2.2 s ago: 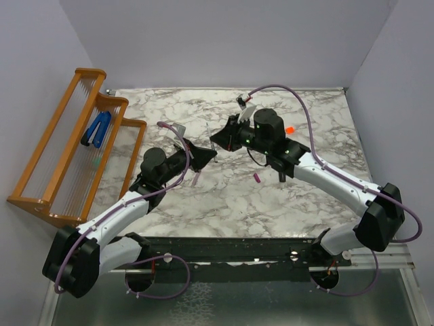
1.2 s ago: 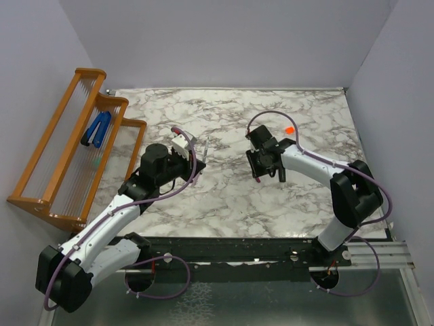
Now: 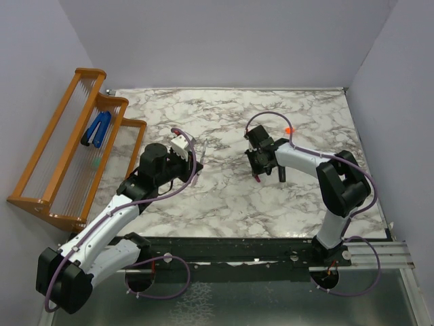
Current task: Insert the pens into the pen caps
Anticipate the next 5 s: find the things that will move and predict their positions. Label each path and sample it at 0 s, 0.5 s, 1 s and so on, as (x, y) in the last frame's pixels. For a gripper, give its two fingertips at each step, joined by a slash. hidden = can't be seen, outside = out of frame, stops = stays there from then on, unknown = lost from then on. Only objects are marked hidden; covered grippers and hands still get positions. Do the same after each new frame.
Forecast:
thin white pen: (203, 156) (205, 158) (227, 164) (230, 164) (233, 164) (233, 164) (235, 164) (238, 162) (238, 157) (237, 149) (236, 141)
magenta pen cap: (257, 178) (256, 166) (245, 124) (240, 129) (236, 133) (235, 139) (236, 144) (239, 145) (241, 141) (239, 133) (238, 125)
robot's left gripper: (203, 165)/(203, 165) (207, 166)/(207, 166) (228, 173)/(228, 173) (235, 175)/(235, 175) (235, 174)/(235, 174) (235, 174)/(235, 174) (236, 174)/(236, 174) (240, 170)/(240, 170) (238, 162)/(238, 162) (237, 148)/(237, 148) (237, 149)/(237, 149)
robot's right gripper: (255, 173)/(257, 173) (254, 160)/(255, 160) (246, 115)/(246, 115) (241, 113)/(241, 113) (237, 124)/(237, 124) (235, 130)/(235, 130) (234, 136)/(234, 136) (239, 138)/(240, 138) (243, 136)/(244, 136) (235, 147)/(242, 143) (233, 143)/(241, 138)

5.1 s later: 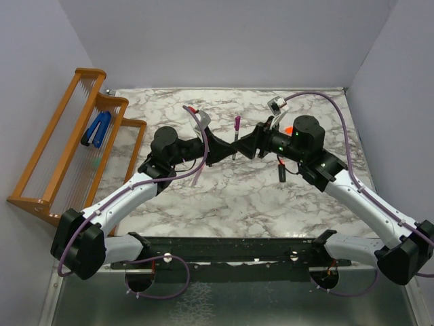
robot's right gripper: (232, 143)/(240, 138) (232, 138)/(232, 138) (231, 138)/(231, 137) (229, 136)/(230, 135) (229, 132)/(234, 128) (229, 106)/(236, 101) (228, 108)/(235, 103) (229, 111)/(232, 109) stops

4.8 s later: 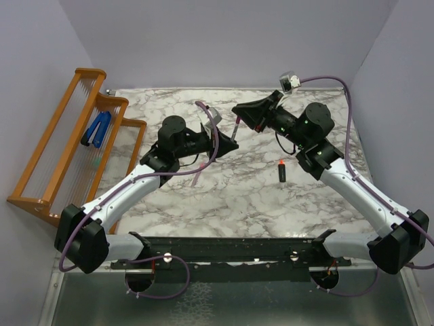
thin white pen: (235, 132) (230, 134) (229, 138) (229, 143) (223, 158) (223, 153) (223, 149) (223, 151) (220, 155) (216, 159) (213, 160)
magenta pen cap: (238, 120) (235, 123) (235, 127) (234, 131) (230, 147) (228, 142) (226, 138) (227, 140) (224, 145) (221, 149) (219, 150)
robot's left gripper: (238, 142)/(238, 142) (234, 141)/(234, 141) (232, 143)/(232, 143) (232, 149)/(232, 149) (222, 171)/(222, 171) (221, 169)/(221, 169) (227, 159)/(227, 159) (228, 158)/(228, 158) (223, 164)/(223, 164) (217, 168)/(217, 168) (213, 169)/(213, 169)
robot's right gripper: (232, 110)/(234, 108) (228, 116)/(230, 114) (229, 122)/(230, 120) (230, 124)/(231, 122) (227, 142)/(228, 141) (225, 139)/(226, 138) (219, 134)/(220, 133) (223, 134)/(224, 133) (220, 140)/(222, 139) (217, 146)/(219, 145) (216, 149)/(217, 148)

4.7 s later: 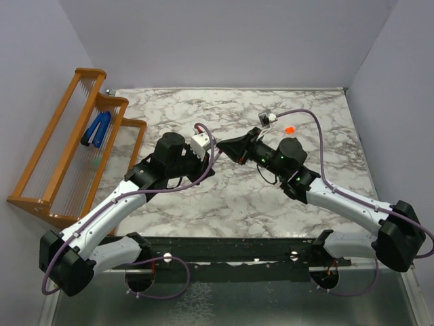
thin white pen: (214, 160) (212, 160) (208, 124) (129, 89) (172, 105) (209, 133) (213, 146) (212, 149) (213, 152) stops
magenta pen cap: (220, 150) (218, 150) (207, 110) (105, 93) (161, 100) (209, 121) (215, 133) (214, 136) (214, 139) stops
robot's left gripper: (214, 169)/(214, 169) (212, 168)/(212, 168) (214, 137)/(214, 137) (157, 74)/(157, 74) (208, 103)/(208, 103) (220, 149)/(220, 149) (217, 164)/(217, 164) (218, 167)/(218, 167) stops
robot's right gripper: (217, 148)/(218, 147) (214, 148)/(216, 147) (209, 168)/(211, 167) (219, 208)/(220, 207) (225, 176)/(237, 166) (231, 164)/(244, 152) (239, 151)/(249, 143) (222, 144)/(226, 136) (213, 141)/(218, 133) (213, 131)/(213, 131) (212, 136)/(215, 131)

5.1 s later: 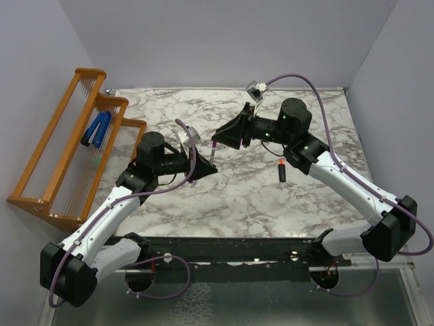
thin white pen: (213, 154) (212, 155) (217, 147) (214, 145) (212, 143) hidden hidden hidden hidden (212, 169) (212, 169)
magenta pen cap: (214, 142) (214, 142) (218, 134) (210, 134) (205, 132) hidden hidden hidden hidden hidden hidden
robot's left gripper: (218, 169)/(218, 169) (218, 169)/(218, 169) (222, 159)/(222, 159) (225, 149)/(225, 149) (225, 152)/(225, 152) (208, 135)/(208, 135) (208, 167)/(208, 167) (216, 181)/(216, 181) (208, 181)/(208, 181) (208, 176)/(213, 178) (219, 159)/(224, 161)
robot's right gripper: (212, 137)/(215, 131) (213, 136)/(213, 135) (218, 130)/(218, 130) (213, 126)/(213, 126) (204, 135)/(204, 135) (224, 164)/(227, 162) (248, 145)/(256, 141) (269, 167)/(279, 164) (275, 173)/(285, 170) (264, 172)/(280, 171) (270, 163)/(284, 164)

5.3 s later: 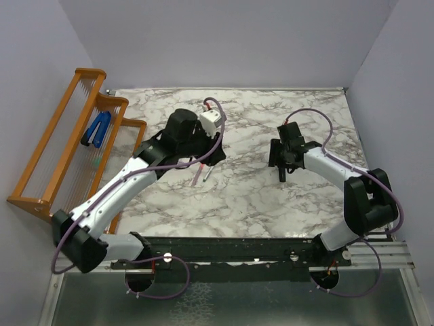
black highlighter with orange tip: (282, 170) (282, 170) (283, 170) (280, 170) (281, 146) (258, 151) (258, 151) (258, 151) (258, 149) (258, 147) (231, 151)
robot's left gripper: (221, 152)/(226, 157) (215, 156)/(227, 170) (216, 155)/(229, 171) (223, 161)/(234, 179) (234, 174)/(241, 185) (253, 159)/(261, 167) (257, 159)/(264, 164) (261, 155)/(265, 158) (262, 156)/(262, 156) (261, 152)/(261, 152) (235, 158)/(235, 158)
robot's right gripper: (271, 163)/(285, 165) (278, 160)/(291, 162) (277, 165)/(289, 166) (281, 165)/(283, 165) (280, 138)/(284, 138) (257, 142)/(262, 143) (256, 143)/(260, 143) (256, 143)/(260, 143) (257, 142)/(261, 143) (259, 132)/(267, 132) (288, 84)/(300, 87)

